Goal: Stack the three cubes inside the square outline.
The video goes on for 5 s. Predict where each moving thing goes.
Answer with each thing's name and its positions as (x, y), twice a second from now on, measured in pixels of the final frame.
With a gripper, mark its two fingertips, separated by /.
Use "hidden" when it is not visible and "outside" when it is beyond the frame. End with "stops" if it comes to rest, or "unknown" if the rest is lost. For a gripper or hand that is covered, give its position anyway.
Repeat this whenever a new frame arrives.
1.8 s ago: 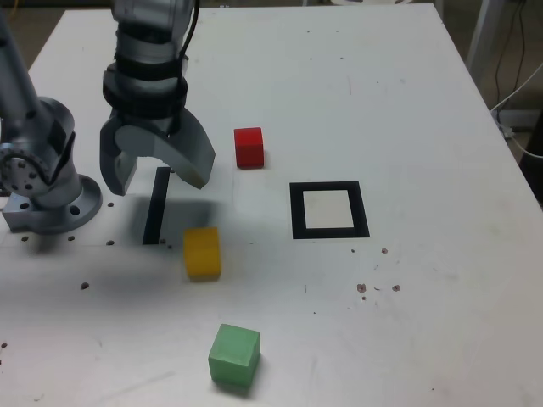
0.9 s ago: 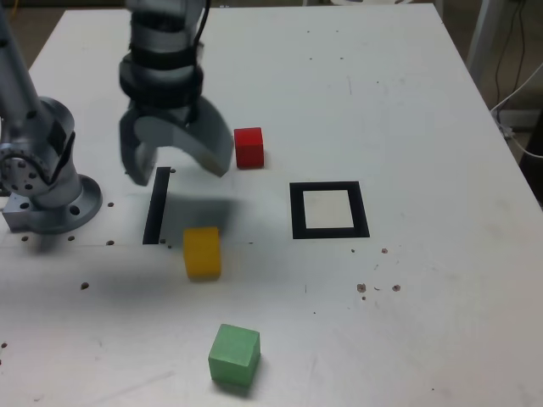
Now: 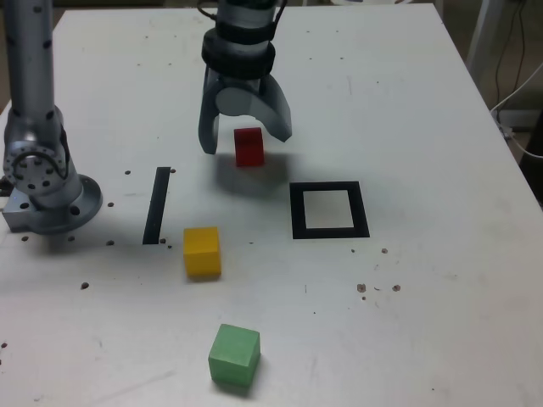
red cube: (249, 148) (249, 148) (247, 147) (266, 151) (302, 167) (320, 190) (323, 198) stops
gripper: (279, 156)/(216, 145) (246, 156)/(229, 152) (246, 160)/(230, 156) (257, 163)/(241, 159) (308, 180)/(291, 177) (323, 206)/(305, 202) (368, 225)/(300, 207) (346, 166)/(272, 157) (245, 177)/(166, 165) (240, 243)/(161, 224) (222, 274)/(166, 255)

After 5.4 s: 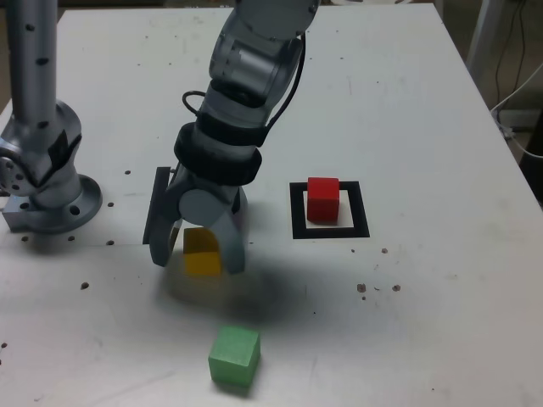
yellow cube: (202, 251) (198, 251) (216, 215) (252, 185) (289, 174) (321, 167) (327, 173) stops
gripper: (193, 269)/(173, 262) (197, 270)/(178, 263) (209, 242)/(189, 235) (265, 189)/(246, 183) (308, 175)/(289, 168) (325, 186)/(306, 179) (331, 191)/(310, 183) (374, 207)/(302, 180) (340, 184)/(260, 159) (289, 247)/(203, 212) (260, 319)/(173, 273)

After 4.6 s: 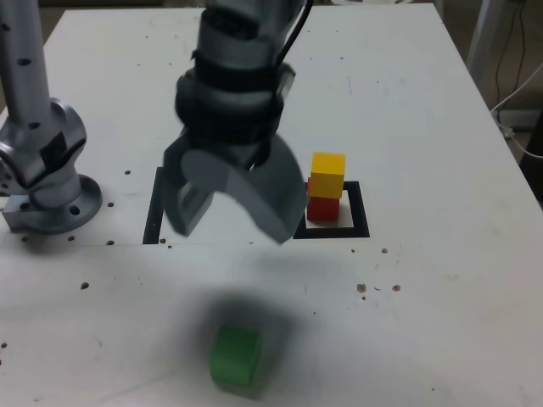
green cube: (234, 355) (234, 355) (234, 355) (230, 354) (218, 350) (214, 309) (226, 246) (273, 194) (320, 142) (326, 148) (332, 153)
gripper: (284, 260)/(197, 223) (256, 338)/(170, 290) (247, 392)/(169, 341) outside/(174, 371) (198, 389)/(175, 372) (194, 384)/(176, 371) (218, 261)/(198, 251) (285, 184)/(265, 178) (321, 174)/(302, 168) (366, 189)/(307, 172) (377, 194)/(299, 169)

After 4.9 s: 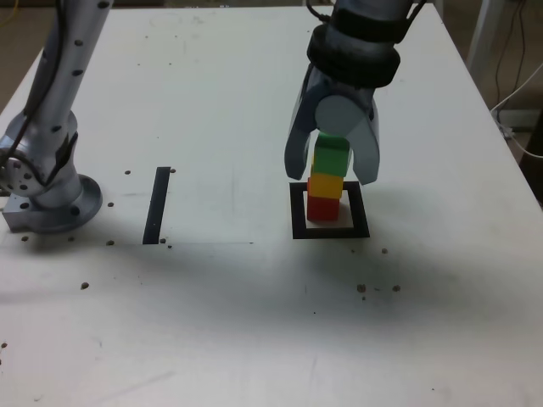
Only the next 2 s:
gripper: (380, 193)/(302, 168) (377, 166)/(295, 145) (283, 138)/(200, 122) (221, 177)/(140, 167) (162, 213)/(85, 198)

